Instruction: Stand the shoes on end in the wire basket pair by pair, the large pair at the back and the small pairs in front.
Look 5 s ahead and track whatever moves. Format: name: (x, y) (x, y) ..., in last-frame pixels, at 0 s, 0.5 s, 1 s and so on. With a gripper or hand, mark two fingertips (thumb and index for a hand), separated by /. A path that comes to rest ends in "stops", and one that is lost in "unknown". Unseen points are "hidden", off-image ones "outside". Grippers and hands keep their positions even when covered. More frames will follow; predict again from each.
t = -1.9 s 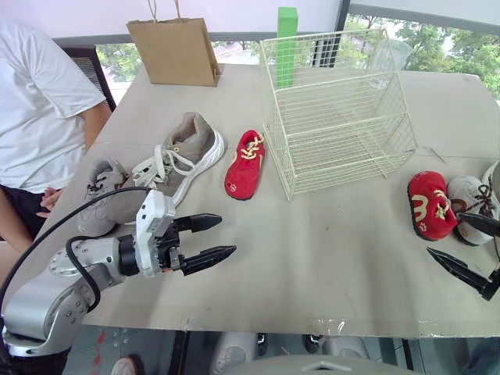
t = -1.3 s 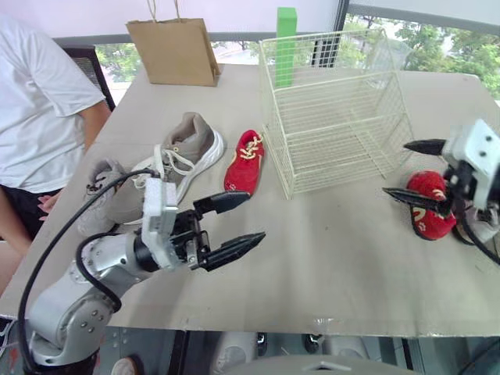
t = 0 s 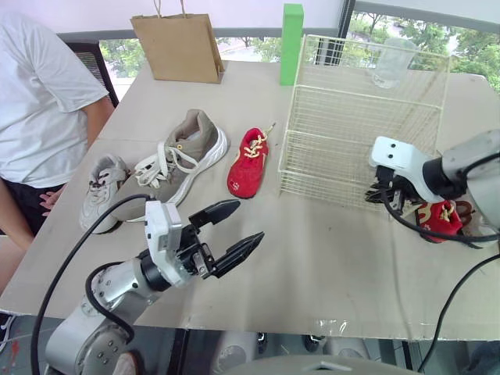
cream wire basket: (362, 125) (367, 131) (359, 133) (350, 135) (350, 135) (351, 135) (349, 135) (345, 135) (351, 136) (352, 138) (348, 137)
left gripper: (241, 202)/(264, 233) (238, 198)/(261, 230) (235, 196)/(257, 228) (231, 193)/(253, 225) (232, 189)/(253, 221) (233, 188)/(254, 220) (231, 168)/(254, 191) (195, 157)/(222, 169) (153, 184)/(176, 208) (262, 210)/(269, 254) (286, 203)/(291, 248)
right gripper: (367, 192)/(365, 199) (377, 205)/(375, 213) (372, 204)/(370, 213) (368, 203)/(366, 213) (372, 202)/(369, 212) (374, 180)/(369, 206) (366, 147)/(346, 191) (329, 162)/(312, 215) (341, 190)/(325, 239) (448, 220)/(407, 243) outside

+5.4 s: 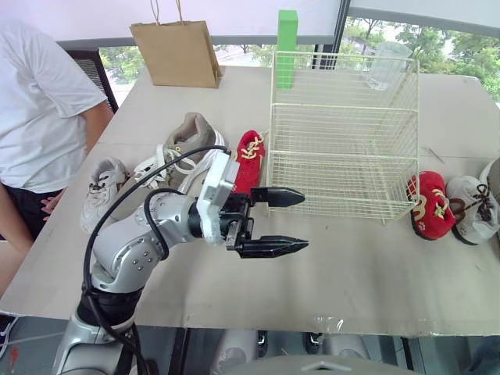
large grey sneaker: (496, 184) (495, 182) (492, 180) hidden hidden (414, 33) (368, 55) (327, 67) (297, 38) (307, 40) (316, 47)
left gripper: (305, 198)/(309, 243) (308, 195)/(311, 239) (311, 191)/(313, 234) (314, 168)/(317, 204) (316, 149)/(320, 180) outside outside (296, 28)/(303, 53) (289, 4)/(299, 9) (292, 7)/(300, 16) (294, 12)/(302, 24)
right gripper: outside outside outside outside outside outside outside (434, 21)/(429, 28) (467, 39)/(463, 45) (383, 23)/(375, 27) (369, 23)/(360, 28)

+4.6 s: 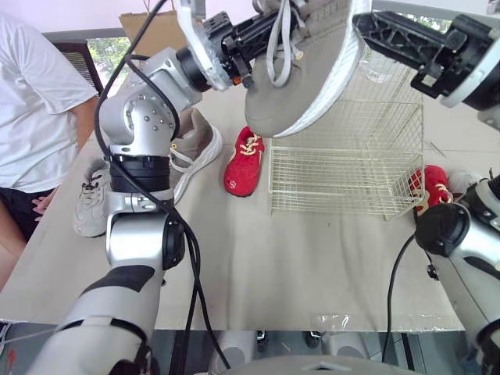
large grey sneaker: (312, 43) (316, 48) (320, 52) (337, 61) (406, 4) (402, 35) (373, 56) (341, 67) (334, 70) (334, 69) (362, 60)
left gripper: (295, 9)/(303, 20) (294, 13)/(302, 25) (297, 19)/(305, 30) (301, 33)/(316, 48) (283, 102)/(296, 130) (262, 117)/(277, 148) (249, 124)/(266, 156) (251, 126)/(268, 156) stops
right gripper: (362, 16)/(353, 20) (370, 25)/(362, 30) (348, 22)/(338, 23) (364, 41)/(355, 45) outside (426, 30)/(415, 49) (418, 52)/(405, 80) (420, 48)/(397, 90) (374, 46)/(354, 73) (349, 50)/(337, 69) (382, 36)/(374, 53)
hand on the right: (40, 197)/(35, 220) (38, 199)/(34, 222) (40, 197)/(35, 220) (40, 197)/(35, 220) (36, 201)/(32, 223) (39, 199)/(35, 220) (42, 197)/(37, 215) (44, 195)/(39, 210) (45, 194)/(41, 207) outside outside

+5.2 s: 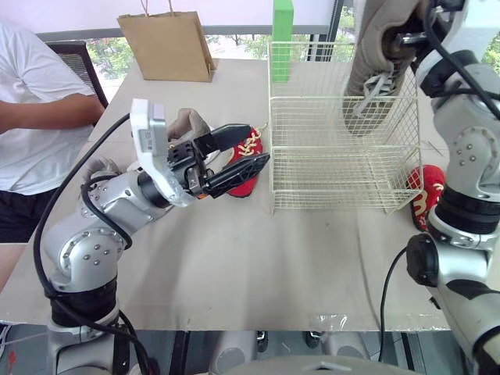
cream wire basket: (345, 128) (344, 129) (344, 130) (344, 130) (358, 132) (367, 134) (369, 134) (369, 134) (369, 134) (373, 136) (370, 135)
large grey sneaker: (383, 55) (380, 62) (378, 70) (378, 74) (398, 74) (409, 76) (410, 76) (411, 76) (411, 76) (418, 78) (413, 77)
large grey sneaker: (165, 168) (165, 168) (165, 168) (166, 168) (174, 169) (184, 177) (216, 128) (262, 39) (316, 8) (373, 25) (358, 46)
small white shoe with brown laces: (473, 204) (472, 204) (471, 205) (471, 206) (484, 214) (493, 222) (490, 220) (487, 218) (487, 218) (495, 222) (491, 219)
left gripper: (252, 128)/(270, 155) (229, 125)/(248, 142) (206, 123)/(226, 129) (164, 126)/(187, 128) (146, 140)/(164, 150) (181, 163)/(186, 173) (205, 106)/(211, 114) (241, 4)/(250, 12) (306, 0)/(314, 5) (352, 0)/(369, 8) (324, 28)/(352, 44)
right gripper: (400, 28)/(395, 42) (413, 63)/(397, 86) (426, 97)/(399, 131) (378, 145)/(355, 194) (331, 170)/(311, 224) (350, 188)/(326, 241) (378, 179)/(355, 231) (402, 149)/(383, 199) (431, 145)/(413, 195) (463, 139)/(436, 184) (458, 135)/(429, 179)
hand on the right: outside outside outside outside outside (6, 147)/(9, 191) (27, 165)/(26, 197) (61, 195)/(53, 206) (61, 195)/(55, 205) stops

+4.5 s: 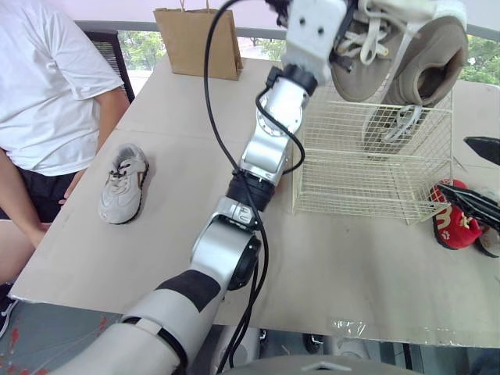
cream wire basket: (373, 136) (370, 135) (366, 134) (334, 131) (315, 129) (327, 129) (318, 128) (318, 128) (321, 127) (325, 126) (328, 125)
large grey sneaker: (418, 78) (413, 77) (407, 76) (367, 74) (344, 73) (357, 73) (348, 72) (346, 72) (351, 71) (356, 70) (362, 69)
large grey sneaker: (373, 25) (358, 46) (343, 66) (298, 73) (272, 74) (284, 74) (275, 75) (273, 75) (277, 73) (281, 72) (284, 70)
small white shoe with brown laces: (495, 222) (491, 219) (488, 217) (459, 199) (441, 188) (451, 194) (446, 191) (445, 190) (399, 193) (354, 196) (309, 199)
left gripper: (352, 0)/(369, 8) (324, 28)/(352, 44) (295, 56)/(335, 80) (256, 55)/(297, 72) (242, 82)/(273, 100) (270, 165)/(277, 198) (299, 203)/(301, 252) (294, 198)/(302, 244) (292, 195)/(301, 235) (290, 192)/(301, 226) (287, 190)/(301, 217)
right gripper: (463, 139)/(436, 184) (458, 135)/(429, 179) (453, 131)/(422, 174) (444, 133)/(412, 171) (440, 149)/(405, 180) (444, 187)/(404, 208) (492, 191)/(457, 210) (464, 193)/(450, 205) (423, 186)/(417, 199) (382, 179)/(384, 194) (341, 172)/(352, 188)

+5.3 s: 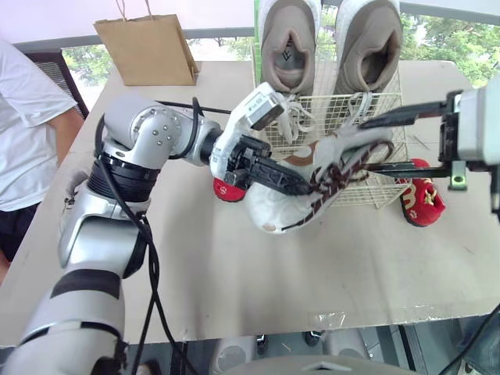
small white shoe with brown laces: (316, 180) (329, 129) (329, 121) (391, 74) (388, 84) (366, 110) (348, 131) (348, 131) (347, 131) (351, 131) (353, 131)
left gripper: (298, 172)/(312, 190) (313, 141)/(324, 153) (315, 136)/(326, 152) (278, 177)/(287, 209) (265, 185)/(274, 221) (259, 183)/(270, 218) (246, 177)/(260, 209) (204, 161)/(226, 176) (134, 160)/(166, 159) (49, 228)/(87, 216) (64, 228)/(100, 219)
right gripper: (359, 127)/(362, 167) (353, 117)/(334, 148) (340, 126)/(324, 139) (402, 76)/(386, 91) (411, 79)/(392, 101) (403, 99)/(380, 127) (390, 120)/(365, 155) (357, 147)/(336, 193) (325, 169)/(310, 226) (298, 167)/(293, 226) (292, 168)/(291, 229)

